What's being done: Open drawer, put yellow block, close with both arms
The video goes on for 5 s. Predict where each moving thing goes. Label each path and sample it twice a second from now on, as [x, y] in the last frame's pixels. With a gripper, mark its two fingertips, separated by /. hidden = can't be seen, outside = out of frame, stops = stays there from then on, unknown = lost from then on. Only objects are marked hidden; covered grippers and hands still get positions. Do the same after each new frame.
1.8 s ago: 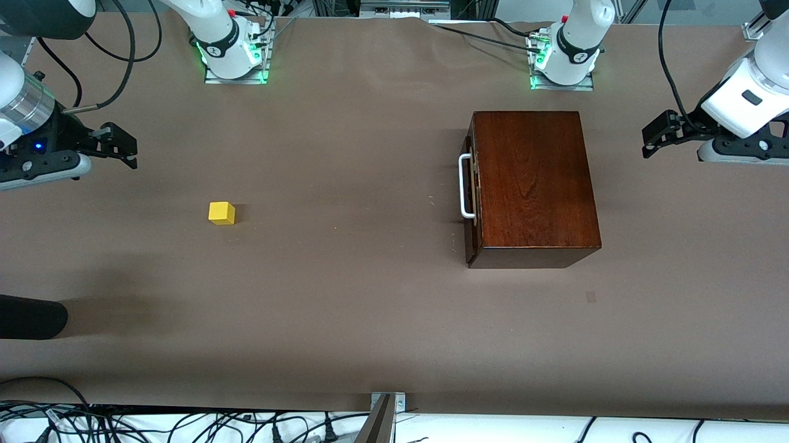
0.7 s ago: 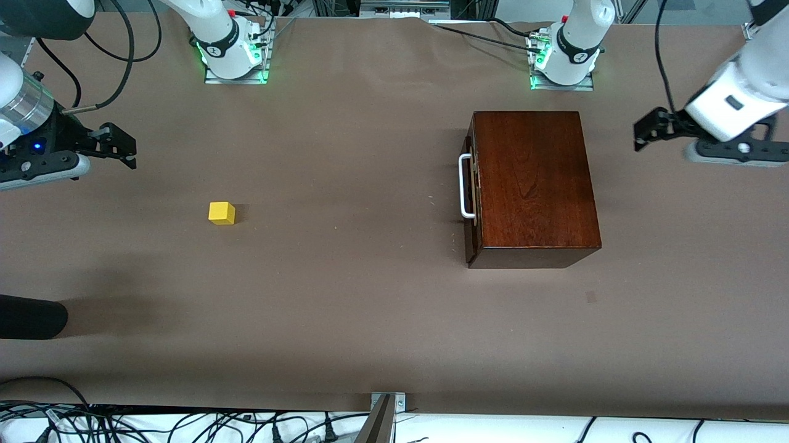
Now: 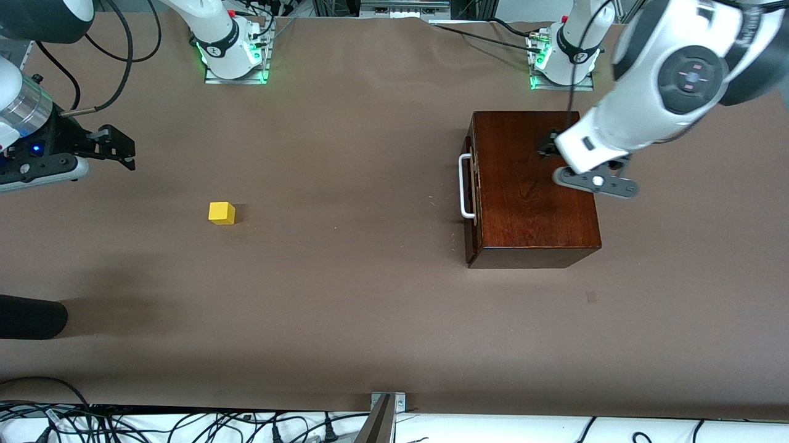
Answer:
wooden drawer with white handle: [518, 187] [518, 187] [518, 187] [518, 187] [518, 187] [516, 187] [510, 187] [500, 187] [485, 187] [475, 187] [472, 187]
robot's left gripper: [546, 153]/[590, 163] [460, 160]/[500, 168] [425, 168]/[461, 172] [434, 172]/[469, 177] [435, 176]/[469, 180] [430, 176]/[463, 179] [422, 178]/[454, 180] [409, 179]/[442, 181] [398, 180]/[431, 182] [384, 177]/[417, 181] [391, 171]/[426, 173]
robot's right gripper: [78, 176]/[131, 167] [77, 176]/[130, 167] [77, 176]/[130, 167] [77, 176]/[130, 167] [77, 176]/[130, 167] [77, 176]/[130, 167] [77, 176]/[129, 167] [77, 178]/[130, 168] [92, 180]/[143, 169] [118, 196]/[164, 186] [147, 202]/[188, 196]

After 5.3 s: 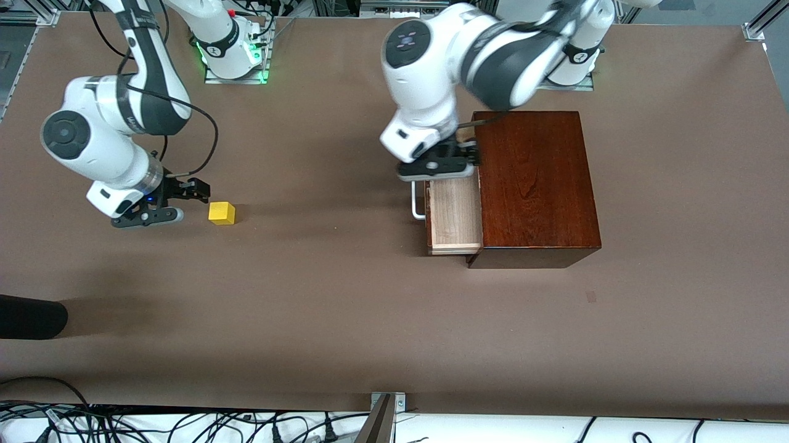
yellow block: [222, 213] [222, 213] [222, 213] [222, 214] [222, 215] [228, 216] [258, 216] [316, 203] [389, 175] [440, 148] [443, 158]
robot's left gripper: [425, 173]/[466, 171] [514, 188]/[561, 186] [617, 199]/[667, 203] [649, 179]/[699, 180] [650, 169]/[699, 169] stops
robot's right gripper: [167, 205]/[204, 200] [184, 211]/[218, 207] [193, 217]/[226, 215] [200, 216]/[232, 214] [204, 213]/[232, 211] [214, 216]/[233, 215] [240, 215]/[260, 210] [299, 204]/[319, 193] [373, 177]/[389, 162] [434, 155]/[444, 138] [440, 167]/[443, 149]

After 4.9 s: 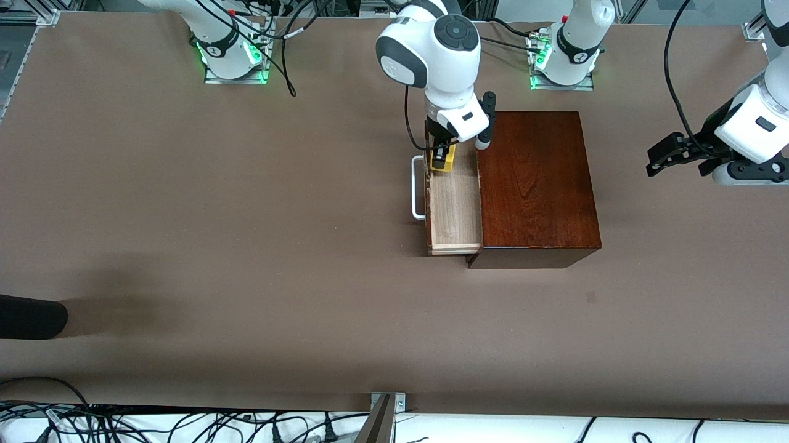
robot's left gripper: [651, 169]/[700, 170] [651, 169]/[700, 170] [651, 169]/[700, 169] [651, 169]/[700, 169] [651, 169]/[700, 169] [651, 169]/[700, 169] [650, 169]/[700, 169] [634, 165]/[683, 167] [559, 142]/[605, 154] [486, 125]/[526, 144] [410, 123]/[446, 141]
robot's right gripper: [440, 166]/[443, 148] [444, 167]/[445, 149] [444, 172]/[444, 155] [442, 175]/[441, 158] [443, 180]/[442, 156] [439, 181]/[440, 149] [365, 217]/[381, 179] [267, 221]/[299, 181] [170, 179]/[213, 146] [101, 161]/[149, 141] [90, 154]/[141, 143]

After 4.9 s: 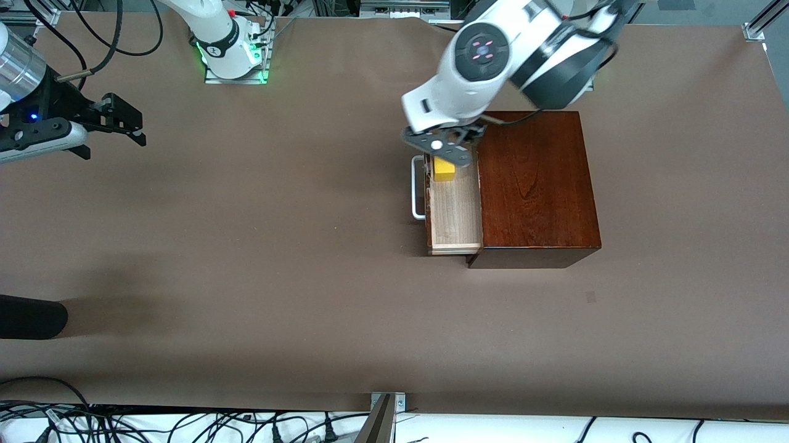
yellow block: [444, 167] [444, 167] [444, 167] [445, 167] [448, 167] [462, 167] hidden hidden hidden hidden hidden
wooden drawer with white handle: [470, 187] [470, 187] [470, 187] [471, 187] [475, 187] [491, 187] [518, 187] stops
robot's left gripper: [425, 120]/[462, 137] [395, 136]/[427, 161] [399, 152]/[412, 186] [401, 170]/[400, 203] [415, 175]/[412, 208] [435, 172]/[432, 206] [460, 172]/[459, 206] [459, 169]/[459, 205] [489, 167]/[499, 207] [578, 177]/[607, 217] [644, 169]/[695, 190]
robot's right gripper: [91, 155]/[142, 143] [88, 155]/[140, 145] [86, 160]/[137, 152] [78, 162]/[129, 155] stops

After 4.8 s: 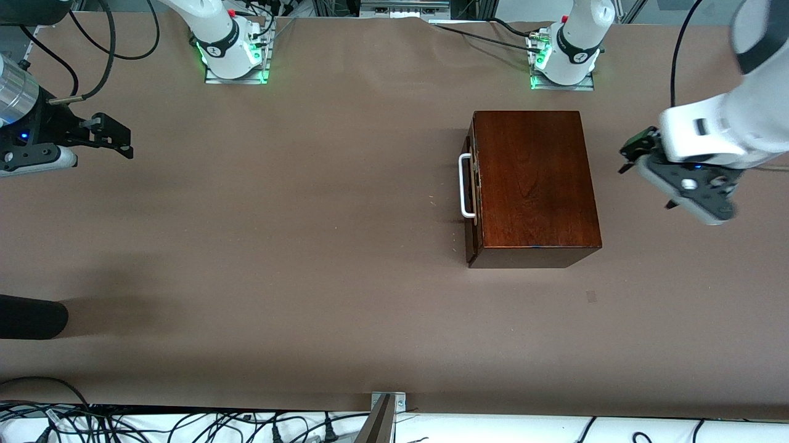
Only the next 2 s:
robot's left gripper: [626, 170]/[669, 203] [665, 173]/[718, 179] [675, 172]/[728, 173] stops

